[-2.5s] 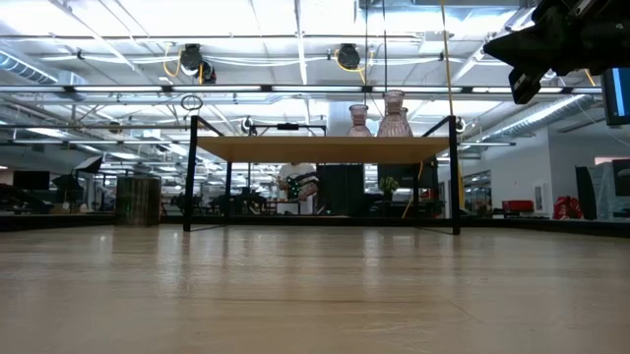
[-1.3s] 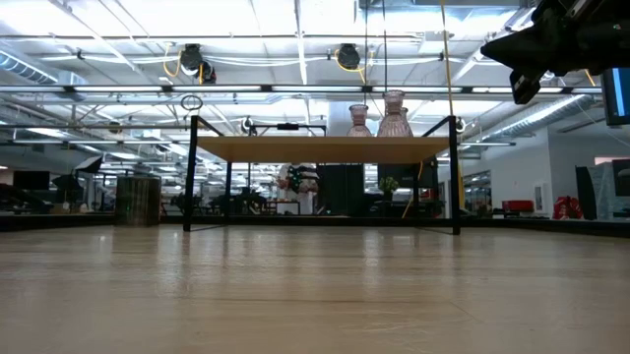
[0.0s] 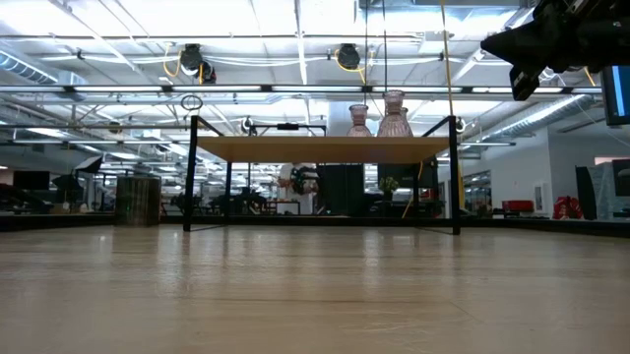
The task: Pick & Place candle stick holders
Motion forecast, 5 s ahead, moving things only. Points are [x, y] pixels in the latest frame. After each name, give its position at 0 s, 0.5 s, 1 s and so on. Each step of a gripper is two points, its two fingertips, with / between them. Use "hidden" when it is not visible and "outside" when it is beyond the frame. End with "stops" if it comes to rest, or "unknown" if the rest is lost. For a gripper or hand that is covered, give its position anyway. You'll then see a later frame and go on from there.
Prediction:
ribbed silver cylindrical candle holder: hidden hidden hidden hidden hidden [22, 165] [123, 135] [217, 77] [250, 68] [262, 83] [260, 110]
robot's left gripper: outside outside outside outside outside outside [122, 104]/[124, 102] [216, 45]/[219, 43] [240, 45]/[242, 44] [255, 64]/[257, 64] [257, 100]/[259, 100]

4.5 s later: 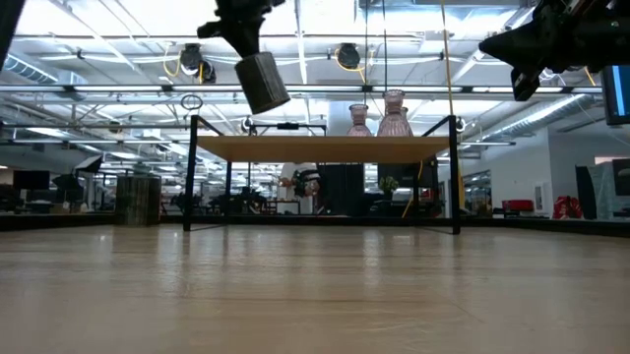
ribbed silver cylindrical candle holder: [262, 83] [260, 110] [256, 123] stops
robot's left gripper: [255, 64]/[257, 64] [257, 100]/[259, 100] [254, 107]/[256, 106] [252, 107]/[254, 107] [253, 108]/[255, 108] [256, 114]/[259, 113] [256, 113]/[261, 112] [253, 107]/[263, 105] [257, 96]/[269, 92] [251, 70]/[263, 64] [240, 57]/[252, 51]

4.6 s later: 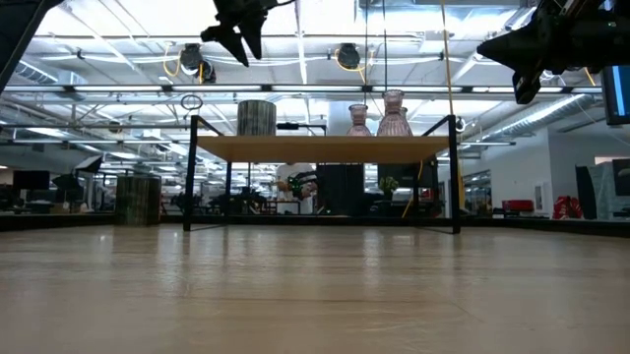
robot's left gripper: [249, 66]/[261, 60] [237, 58]/[249, 51] [240, 55]/[252, 48] [249, 42]/[262, 32] [251, 5]/outside outside [211, 13]/outside [146, 42]/[173, 36] [134, 70]/[159, 68] [114, 99]/[138, 103] [116, 109]/[139, 112]

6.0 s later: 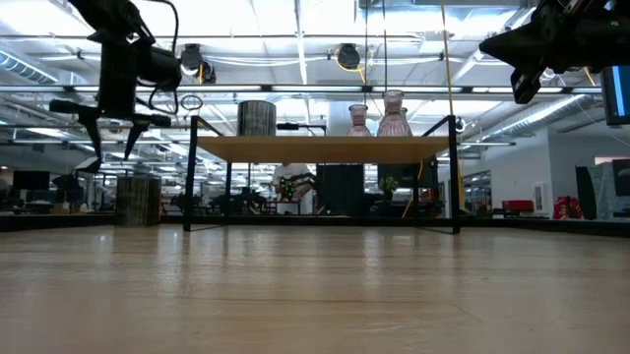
ribbed silver cylindrical candle holder: [138, 202] [138, 202] [138, 202] [138, 202] [137, 202] [136, 202] [136, 202] [137, 201] [133, 181] [134, 127] [159, 81]
robot's left gripper: [100, 160]/[124, 162] [113, 172]/[136, 172] [110, 185]/[133, 185] [101, 180]/[125, 181] [98, 180]/[119, 181] [107, 184]/[115, 184] [114, 186]/[116, 186] [116, 185]/[116, 185] [121, 163]/[121, 163] [109, 110]/[109, 110] [133, 62]/[133, 62]

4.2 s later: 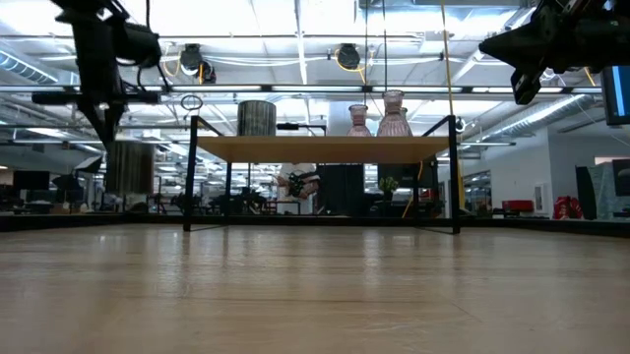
ribbed silver cylindrical candle holder: [130, 168] [137, 100] [174, 69] [226, 59] [250, 81] [244, 94] [243, 99] [245, 106] [246, 112] stops
robot's left gripper: [112, 148]/[112, 148] [115, 85]/[115, 85] [152, 55]/[152, 55] [206, 47]/[206, 47] [231, 67]/[231, 67] [232, 82]/[232, 82] [226, 83]/[226, 83] [227, 88]/[227, 88] [230, 96]/[230, 96] stops

